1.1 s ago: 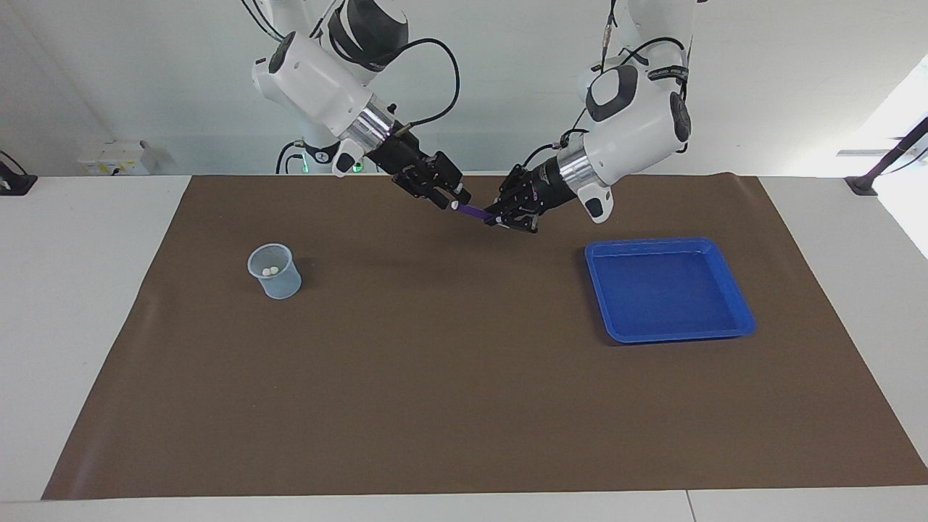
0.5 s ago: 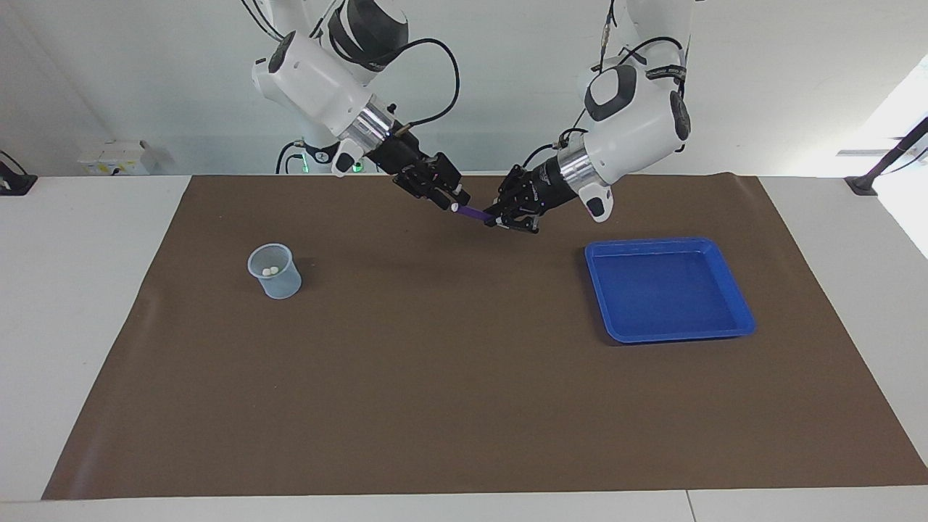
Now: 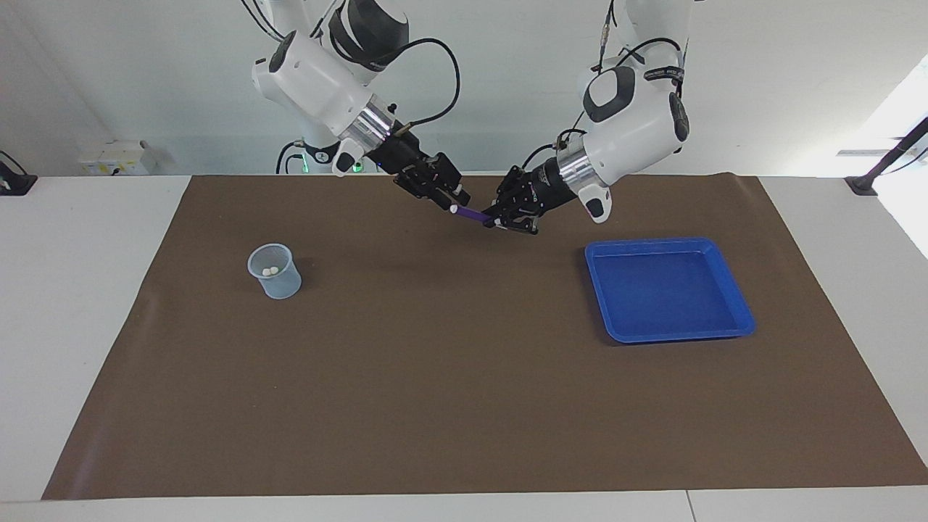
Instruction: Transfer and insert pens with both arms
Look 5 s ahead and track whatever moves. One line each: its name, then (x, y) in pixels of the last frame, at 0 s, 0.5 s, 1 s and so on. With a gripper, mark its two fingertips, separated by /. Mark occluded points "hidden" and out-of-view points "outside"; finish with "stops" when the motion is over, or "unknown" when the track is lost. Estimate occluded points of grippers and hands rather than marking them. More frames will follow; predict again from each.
purple pen with white ends: (480, 218) (480, 218) (480, 219) (479, 219) (478, 219) (472, 221) (412, 226) (315, 236) (268, 251) (272, 263) (278, 267)
robot's left gripper: (486, 226)/(485, 219) (485, 225)/(484, 218) (485, 226)/(483, 219) (484, 226)/(483, 219) (484, 227)/(482, 218) (487, 234)/(478, 195) (488, 236)/(481, 196) (500, 231)/(507, 199) (542, 224)/(566, 205) (595, 217)/(635, 208) (651, 209)/(694, 207)
robot's right gripper: (449, 204)/(466, 201) (449, 207)/(466, 203) (449, 208)/(465, 204) (456, 207)/(461, 206) (455, 208)/(461, 207) (454, 209)/(460, 208) (394, 216)/(401, 214) (295, 227)/(303, 223) (246, 240)/(254, 236) (258, 245)/(266, 242) (227, 237)/(270, 220)

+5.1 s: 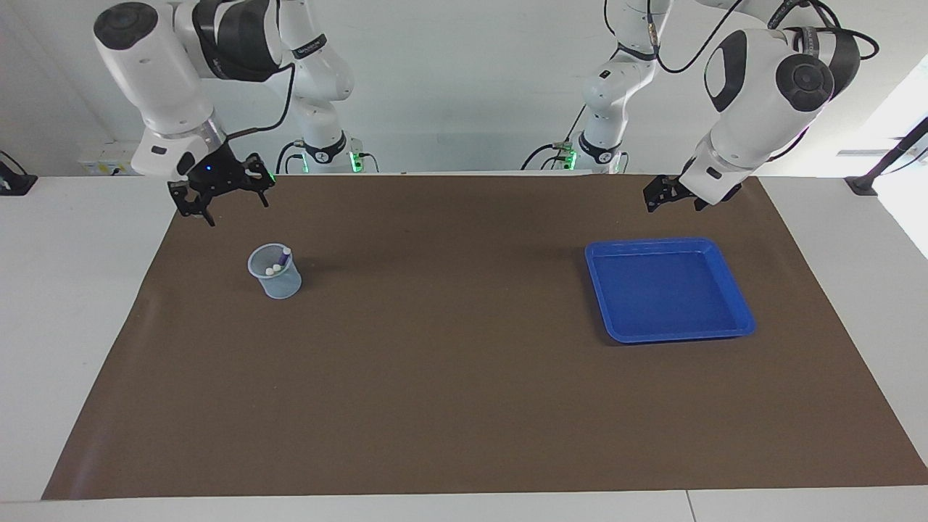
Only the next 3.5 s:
robot's left gripper: (652, 208)/(696, 206) (655, 201)/(701, 198) (665, 191)/(712, 188) (674, 169)/(722, 167) stops
robot's right gripper: (213, 220)/(262, 203) (199, 190)/(252, 177) (180, 180)/(236, 172) (200, 187)/(254, 182) (193, 191)/(246, 187) (191, 192)/(244, 188) stops

